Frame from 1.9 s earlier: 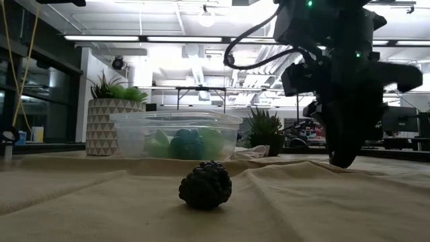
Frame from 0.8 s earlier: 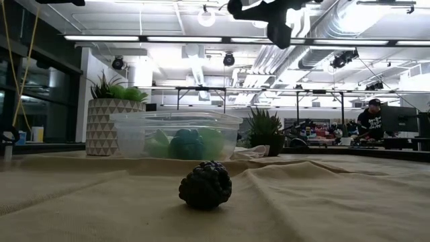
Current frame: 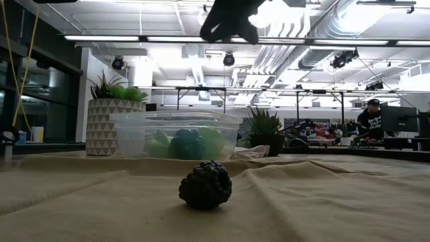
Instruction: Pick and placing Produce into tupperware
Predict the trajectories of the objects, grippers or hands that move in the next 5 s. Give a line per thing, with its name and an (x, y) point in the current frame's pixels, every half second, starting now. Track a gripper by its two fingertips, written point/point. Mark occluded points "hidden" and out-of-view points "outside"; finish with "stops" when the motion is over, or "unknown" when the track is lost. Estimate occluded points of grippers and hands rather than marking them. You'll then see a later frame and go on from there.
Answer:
dark blueberry: (207, 32) (196, 76) hidden hidden hidden hidden hidden hidden hidden hidden hidden
robot's left gripper: (77, 3)/outside outside outside outside outside outside outside stops
robot's right gripper: (203, 32)/(207, 40) (193, 75)/(198, 81) (190, 107)/(196, 111) (189, 113)/(196, 118) (176, 100)/(186, 106) (178, 71)/(187, 77) (198, 81)/(207, 85) (203, 94)/(211, 97) (197, 119)/(205, 123) (196, 133)/(206, 136) (197, 142)/(206, 144)

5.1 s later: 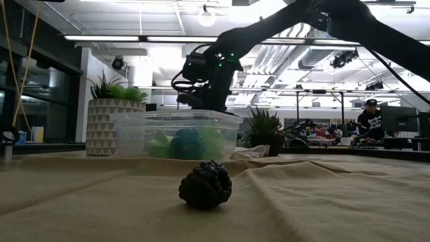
robot's right gripper: (195, 141)/(205, 144) (197, 142)/(206, 145) (197, 142)/(205, 144) (197, 142)/(205, 144) (202, 149)/(210, 150) (201, 149)/(209, 150) (201, 148)/(205, 149) (190, 114)/(192, 115) (180, 96)/(183, 99) (177, 92)/(179, 94) (180, 96)/(183, 98)

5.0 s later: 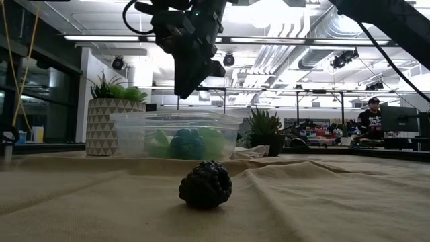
robot's right gripper: (180, 96)/(183, 98) (180, 96)/(183, 98) (178, 95)/(185, 100) (191, 49)/(197, 56) outside outside outside outside outside outside outside

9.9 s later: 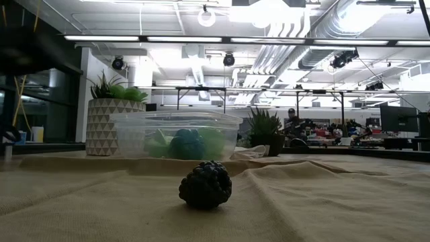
red berry: hidden (152, 44) (192, 47) (189, 71) (174, 99) hidden hidden hidden hidden hidden hidden
robot's left gripper: outside (161, 50)/(158, 40) (195, 51)/(196, 46) (188, 72)/(190, 69) (177, 104)/(177, 102) (185, 111)/(186, 107) (186, 82)/(183, 67) outside outside outside (242, 97)/(221, 80)
robot's right gripper: outside outside outside outside/(336, 14) (322, 20)/(326, 31) (319, 16)/(322, 28) (325, 6)/(326, 20) outside outside outside outside

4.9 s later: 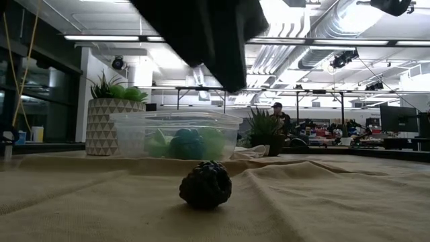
blackberry: (206, 185) (206, 185) (206, 185) (206, 185) (205, 185) (218, 153) (240, 99) (262, 44) (233, 55) (205, 65) (195, 28)
robot's left gripper: (249, 81)/(230, 60) (246, 128)/(229, 123) (228, 168)/(210, 173) (239, 166)/(226, 171) (239, 166)/(226, 170) (235, 167)/(229, 169) (228, 153)/(221, 153) (271, 49)/(273, 42) (228, 72)/(230, 70) (200, 78)/(200, 76) (196, 36)/(197, 32)

